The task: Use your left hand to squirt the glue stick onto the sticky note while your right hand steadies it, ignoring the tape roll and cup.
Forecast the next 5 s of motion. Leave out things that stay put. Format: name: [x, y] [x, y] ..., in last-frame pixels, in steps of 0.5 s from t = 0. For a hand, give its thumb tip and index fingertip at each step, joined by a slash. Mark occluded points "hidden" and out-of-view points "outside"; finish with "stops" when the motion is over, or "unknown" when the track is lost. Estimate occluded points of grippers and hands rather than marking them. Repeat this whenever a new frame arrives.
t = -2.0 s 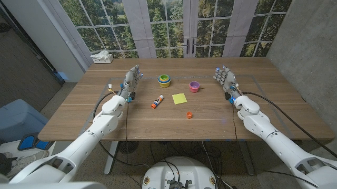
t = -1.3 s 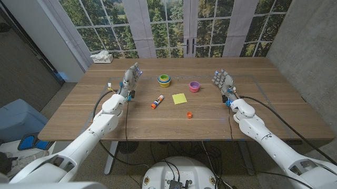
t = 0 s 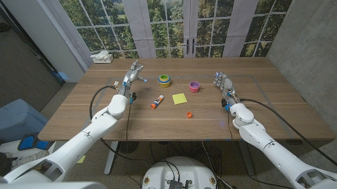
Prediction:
left hand: [146, 80]/[137, 60] [140, 82]/[140, 60] [146, 75]/[145, 61] [147, 78]/[149, 63] [148, 81]/[154, 66] [150, 85]/[159, 72] [150, 87]/[161, 77] [149, 91]/[161, 83] [149, 94]/[162, 89] [149, 96]/[162, 94] [149, 99]/[161, 99]
right hand: [217, 74]/[221, 72] [219, 75]/[221, 73] [220, 75]/[222, 74] [221, 76]/[223, 75] [222, 77]/[224, 77] [224, 79]/[225, 78] stops

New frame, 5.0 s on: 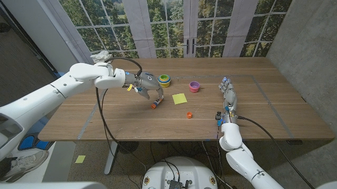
left hand: [149, 99]/[161, 99] [147, 101]/[158, 101] [146, 101]/[157, 101] [149, 101]/[159, 101] [151, 102]/[160, 103] [152, 103]/[160, 104] [154, 104]/[162, 104] stops
right hand: [224, 79]/[226, 78] [224, 78]/[225, 77] [223, 77]/[225, 76] [222, 75]/[224, 74] [222, 74]/[223, 73] [221, 73]/[223, 72] [222, 72]/[223, 71] [222, 71]/[222, 70] [221, 70]/[222, 69] [220, 69]/[221, 67] [219, 68]/[220, 66]

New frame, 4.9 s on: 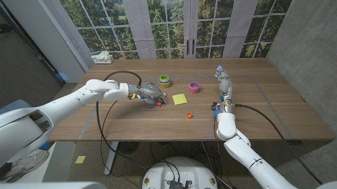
white and orange glue stick: [160, 100] [160, 100] [159, 99] [157, 95] [157, 90] [158, 87] [160, 85] [162, 84] [164, 84] stops
left hand: [155, 104]/[165, 103] [155, 103]/[165, 103] [155, 102]/[164, 102] [154, 98]/[162, 98] [155, 93]/[163, 92] [156, 89]/[164, 86] [158, 88]/[166, 84] [159, 87]/[167, 82] [161, 86]/[169, 82] [163, 85]/[170, 81] [165, 84]/[171, 79]
right hand: [219, 68]/[220, 66] [219, 67]/[220, 66] [219, 67]/[220, 66] [219, 68]/[221, 66] [220, 68]/[221, 66] [219, 69]/[220, 67] [219, 72]/[219, 70] [218, 75]/[218, 73] [217, 78]/[215, 75] [214, 82]/[212, 77] [212, 85]/[208, 78]

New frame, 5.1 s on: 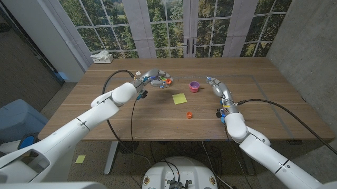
right hand: [212, 86]/[208, 78] [208, 86]/[205, 80] [204, 87]/[202, 81] [200, 88]/[199, 82] [195, 90]/[194, 83] [191, 92]/[190, 84] [188, 94]/[185, 88] [185, 96]/[183, 91] [183, 97]/[181, 93] [181, 99]/[180, 95] [180, 100]/[180, 98]

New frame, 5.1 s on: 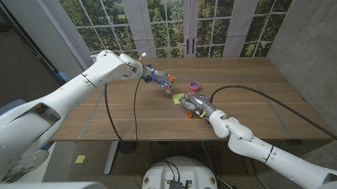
white and orange glue stick: [170, 85] [171, 86] [172, 88] [174, 89] [176, 91] [176, 92] stops
left hand: [168, 82]/[173, 80] [168, 84]/[174, 82] [170, 85]/[176, 83] [172, 88]/[177, 85] [173, 90]/[179, 87] [174, 91]/[180, 89] stops

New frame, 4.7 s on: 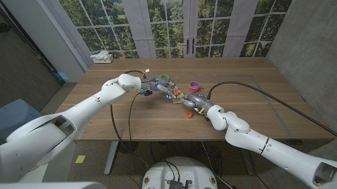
white and orange glue stick: [175, 96] [175, 93] [175, 93] [174, 93] [175, 92] [175, 91] [175, 89] [176, 85] [177, 80] [177, 77] [176, 76]
left hand: [173, 94]/[179, 92] [172, 92]/[179, 89] [172, 92]/[178, 89] [172, 92]/[178, 89] [172, 91]/[178, 88] [172, 90]/[178, 86] [172, 87]/[178, 83] [172, 84]/[178, 80] [173, 80]/[179, 75] [174, 77]/[180, 72] [173, 77]/[179, 71]
right hand: [180, 99]/[181, 98] [179, 98]/[181, 97] [178, 98]/[181, 97] [178, 97]/[181, 97] [178, 97]/[181, 97] [178, 98]/[181, 97] [178, 98]/[181, 97] [179, 97]/[181, 97] [179, 97]/[182, 96] [180, 97]/[182, 95] [181, 93]/[182, 90]

